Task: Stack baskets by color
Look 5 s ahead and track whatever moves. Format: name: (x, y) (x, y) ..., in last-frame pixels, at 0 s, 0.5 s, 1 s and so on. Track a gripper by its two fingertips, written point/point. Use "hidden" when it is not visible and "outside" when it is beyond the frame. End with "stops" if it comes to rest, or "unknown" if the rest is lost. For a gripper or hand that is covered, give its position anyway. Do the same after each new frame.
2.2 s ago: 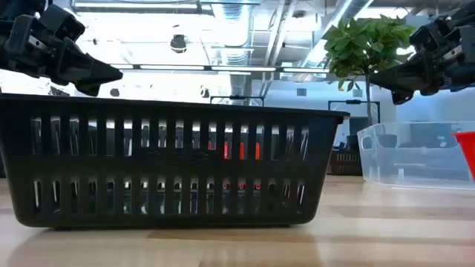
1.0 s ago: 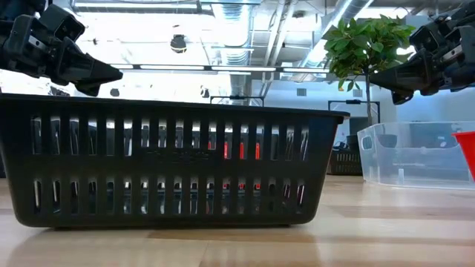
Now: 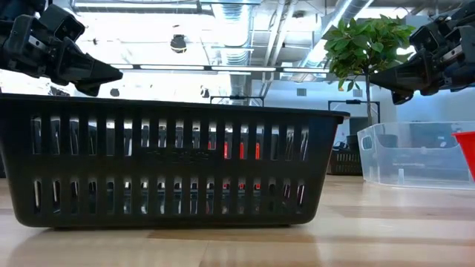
robot's left gripper: (121, 78)/(117, 75) (122, 77)/(118, 77) (122, 72)/(119, 68) (132, 52)/(132, 49) (134, 38)/(134, 35) (147, 47)/(145, 41) (156, 46)/(154, 37) stops
robot's right gripper: (372, 82)/(370, 83) (372, 82)/(370, 83) (371, 80)/(369, 81) (370, 63)/(368, 65) (371, 44)/(367, 49) (369, 77)/(366, 81) (394, 106)/(390, 108) (408, 131)/(402, 132) (410, 136)/(403, 136) (399, 125)/(393, 129) (374, 117)/(369, 123)

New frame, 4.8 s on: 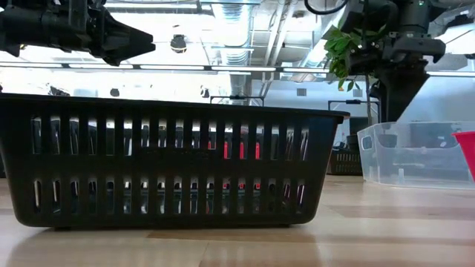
small red basket: (242, 161) (242, 161) (242, 161) (242, 159) (244, 153) (243, 157) (242, 161) (242, 159) (242, 123) (240, 90) (242, 102)
robot's right gripper: (390, 122)/(384, 127) (350, 96)/(346, 104) (279, 93)/(278, 100) (245, 133)/(245, 136) (245, 154)/(244, 155) (243, 126)/(241, 129) (247, 161)/(244, 160) (240, 154)/(240, 154) (241, 111)/(241, 112) (243, 81)/(243, 81) (243, 93)/(243, 93)

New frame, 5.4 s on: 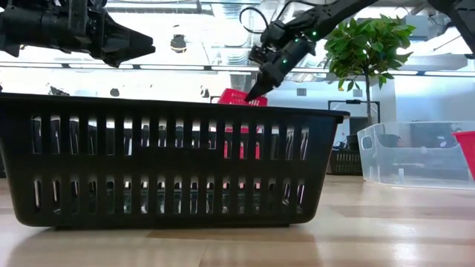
small red basket: (243, 111) (247, 119) (248, 120) (248, 120) (249, 120) (249, 120) (248, 138) (247, 156) stops
robot's left gripper: (156, 50)/(154, 43) (156, 52)/(153, 45) (156, 52)/(153, 46) (156, 52)/(153, 46) (156, 52)/(153, 46) (156, 53)/(153, 46) (156, 53)/(153, 46) (156, 53)/(153, 46) (156, 54)/(152, 48) (155, 54)/(150, 43) (149, 59)/(145, 45)
robot's right gripper: (245, 99)/(245, 99) (246, 109)/(246, 109) (246, 110)/(246, 110) (244, 109)/(244, 109) (244, 109)/(244, 109) (244, 109)/(244, 109) (244, 108)/(243, 108) (244, 104)/(243, 104) (253, 84)/(253, 88) (307, 81)/(303, 90) (322, 79)/(314, 87)

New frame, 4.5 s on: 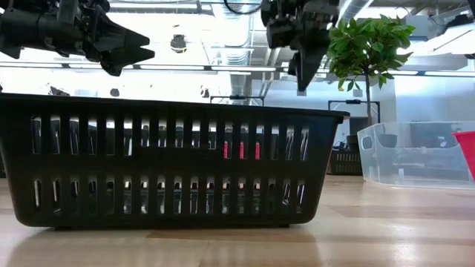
small black basket: (36, 159) (36, 159) (36, 159) (36, 159) (36, 159) (36, 157) (39, 147) (67, 116) (144, 62) (225, 49) (278, 74)
robot's left gripper: (155, 54)/(150, 43) (149, 59)/(145, 45) (71, 104)/(64, 95) (33, 125)/(12, 120) (38, 151)/(13, 153) (19, 175)/outside (12, 176)/(11, 177) (40, 135)/(40, 135) (147, 76)/(147, 76) (237, 33)/(237, 33) (301, 72)/(301, 72)
robot's right gripper: (307, 81)/(303, 90) (322, 79)/(314, 87) (294, 76)/(288, 82) (288, 90)/(283, 96) (287, 88)/(281, 93) (284, 85)/(279, 91) (283, 85)/(278, 90) (302, 69)/(295, 75) (326, 62)/(319, 68) (331, 62)/(327, 69) (339, 60)/(334, 67)

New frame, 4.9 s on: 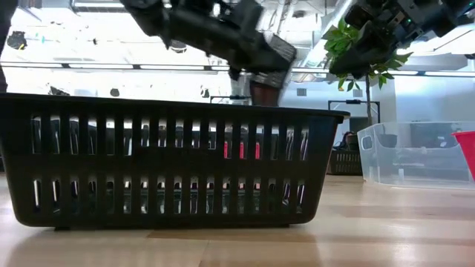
small black basket: (270, 72) (310, 85) (327, 106) (321, 112) (320, 114) (320, 116) (327, 128) (335, 151) stops
robot's left gripper: (291, 69)/(291, 69) (330, 92)/(330, 92) (356, 108)/(356, 108) (345, 118)/(345, 118) (342, 125)/(342, 125) (342, 125)/(343, 125) (341, 125)/(344, 124) (344, 114)/(351, 113) (323, 105)/(329, 104) (289, 56)/(290, 54) (245, 35)/(245, 35)
robot's right gripper: (335, 64)/(330, 71) (344, 46)/(343, 50) (347, 50)/(347, 54) (346, 48)/(346, 52) (346, 45)/(345, 50) (346, 45)/(345, 50) (346, 46)/(345, 50) (346, 47)/(346, 52) (346, 52)/(346, 56) (328, 79)/(329, 83) (307, 106)/(307, 106)

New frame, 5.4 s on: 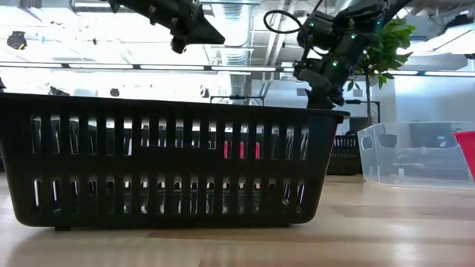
robot's left gripper: (224, 43)/(224, 43) (223, 48)/(223, 48) (222, 52)/(222, 52) (222, 53)/(222, 53) (221, 56)/(221, 56) (220, 56)/(220, 56) (221, 54)/(221, 54) (214, 45)/(214, 45) (211, 49)/(211, 49) (212, 47)/(212, 47) (208, 55)/(208, 55)
robot's right gripper: (303, 125)/(303, 125) (304, 137)/(304, 137) (306, 146)/(306, 146) (312, 122)/(312, 122) (337, 133)/(338, 133) (342, 141)/(342, 141) (335, 131)/(335, 131) (310, 136)/(310, 136) (307, 142)/(307, 142) (310, 132)/(313, 133) (304, 131)/(313, 131)

